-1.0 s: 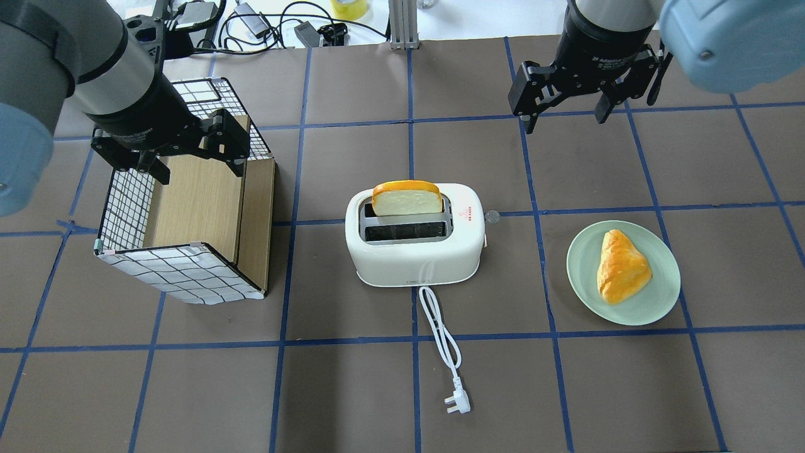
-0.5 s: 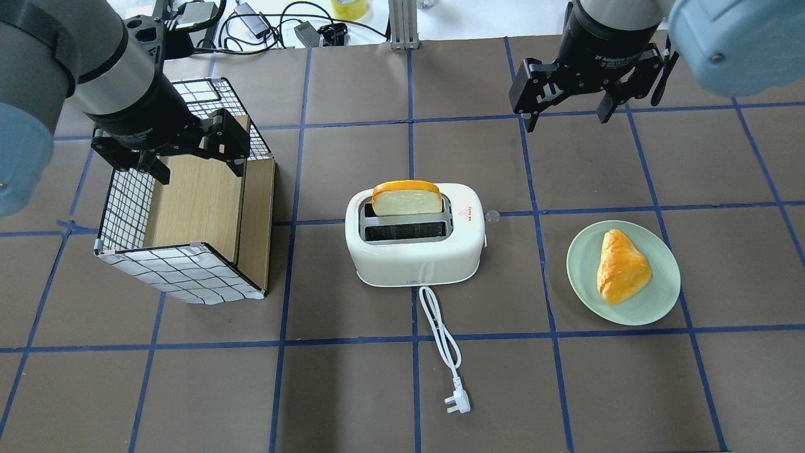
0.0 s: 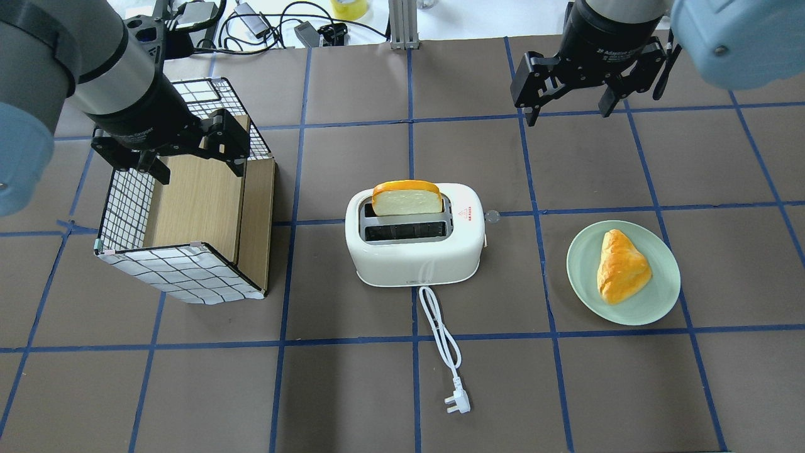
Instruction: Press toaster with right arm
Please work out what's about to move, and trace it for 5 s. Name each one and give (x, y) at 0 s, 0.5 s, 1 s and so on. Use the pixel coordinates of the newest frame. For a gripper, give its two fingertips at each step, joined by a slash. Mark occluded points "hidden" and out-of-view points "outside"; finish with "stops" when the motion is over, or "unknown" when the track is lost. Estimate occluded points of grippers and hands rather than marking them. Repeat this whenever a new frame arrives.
robot's right gripper: (535, 121)/(604, 114) (536, 122)/(605, 115) (547, 144)/(581, 140) (536, 180)/(536, 180) (524, 192)/(524, 192) (514, 205)/(515, 205) (501, 211)/(501, 211) (497, 211)/(497, 211) (496, 212)/(496, 212) (495, 220)/(496, 220) (496, 220)/(496, 220)

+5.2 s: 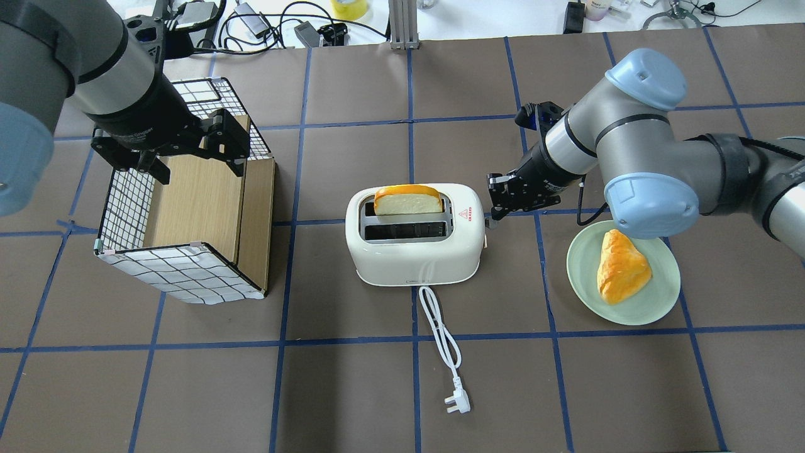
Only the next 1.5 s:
robot's right gripper: (499, 213)/(499, 213) (520, 183)/(520, 184) (584, 148)/(584, 148) (616, 142)/(617, 143)

